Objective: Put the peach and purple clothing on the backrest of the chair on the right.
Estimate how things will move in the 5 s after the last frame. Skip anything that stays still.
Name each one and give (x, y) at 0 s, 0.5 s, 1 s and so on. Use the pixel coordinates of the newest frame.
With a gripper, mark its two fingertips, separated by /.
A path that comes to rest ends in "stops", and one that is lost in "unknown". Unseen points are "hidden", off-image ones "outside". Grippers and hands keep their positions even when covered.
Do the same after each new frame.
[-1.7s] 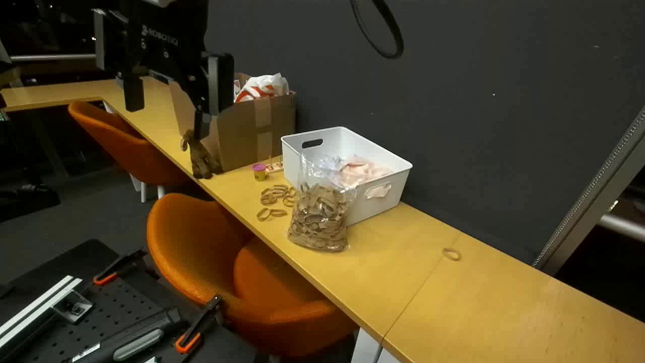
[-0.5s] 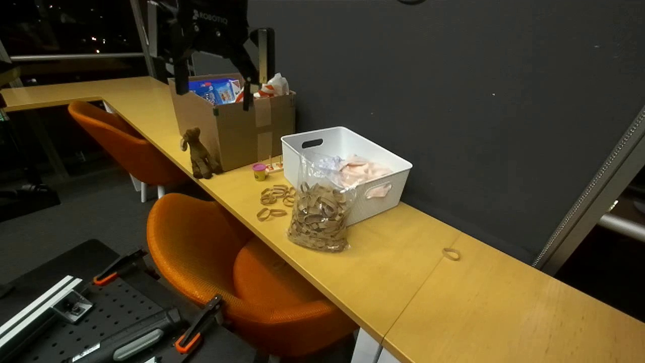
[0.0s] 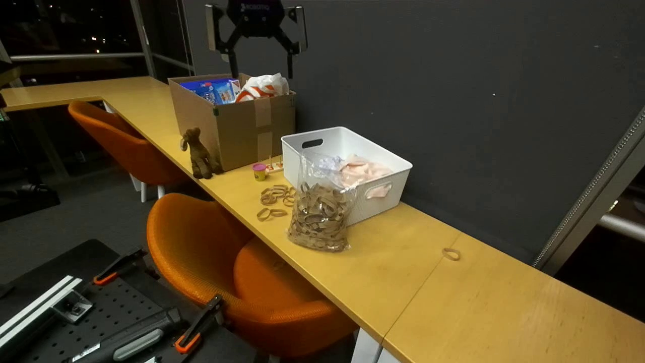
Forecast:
peach clothing: (363, 176) (363, 176) (363, 176) (363, 176) (363, 176) (363, 176) (368, 166) (334, 148) (286, 127) (243, 148) (206, 173)
tan rubber band: (264, 214) (264, 214) (264, 214) (264, 214) (264, 214) (264, 214) (264, 214) (264, 214) (264, 214) (257, 212) (247, 208)
gripper: (290, 78)/(239, 78) (341, 93)/(301, 97) (362, 116)/(328, 122) (370, 144)/(342, 153) (366, 161)/(342, 170) (362, 165)/(352, 168) (368, 154)/(367, 154) (347, 96)/(346, 96) (284, 70)/(284, 70) (217, 119)/(216, 119) (186, 164)/(185, 163)

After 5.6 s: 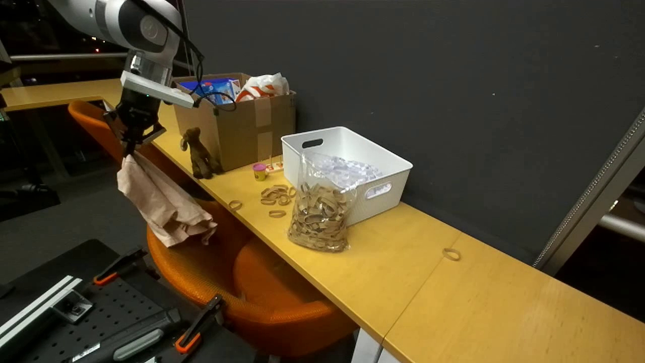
peach clothing: (162, 204) (171, 217) stops
purple checkered clothing: (345, 177) (345, 177) (345, 177) (345, 177) (345, 177) (345, 177) (345, 177) (345, 177) (345, 177) (346, 175) (342, 161)
gripper: (130, 158)/(129, 157) (145, 159)/(122, 153) (227, 125)/(190, 121) (327, 90)/(293, 96) (388, 113)/(359, 126) (375, 154)/(349, 164) (363, 161)/(341, 170) (358, 169)/(350, 172) (356, 165)/(356, 165) (352, 160)/(351, 160) (334, 114)/(333, 114)

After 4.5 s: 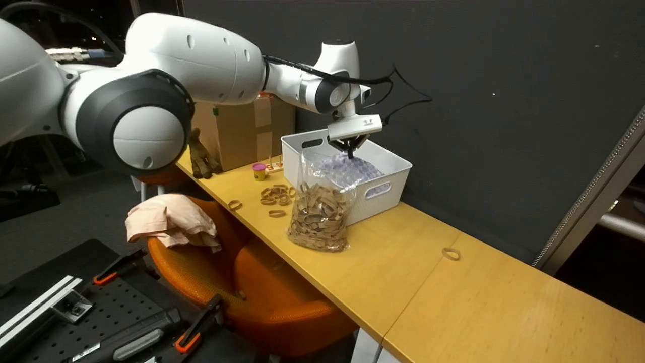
purple checkered clothing: (346, 174) (342, 160) (334, 143) (311, 108) (260, 90) (205, 117) (190, 167) (204, 204) (194, 216) (183, 227) (182, 228)
gripper: (351, 158)/(351, 158) (332, 111)/(332, 111) (313, 74)/(313, 74) (296, 4)/(296, 4) outside outside (205, 49)/(205, 49) (150, 99)/(150, 99) (90, 109)/(89, 109) (90, 122)/(64, 112) (148, 115)/(105, 100)

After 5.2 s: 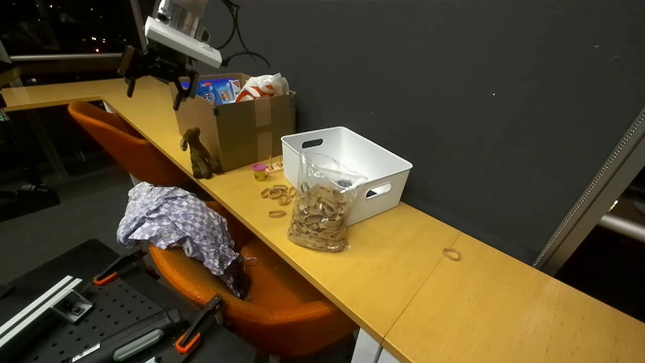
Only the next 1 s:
gripper: (174, 110)/(132, 98) (242, 85)/(204, 83) (305, 75)/(270, 81)

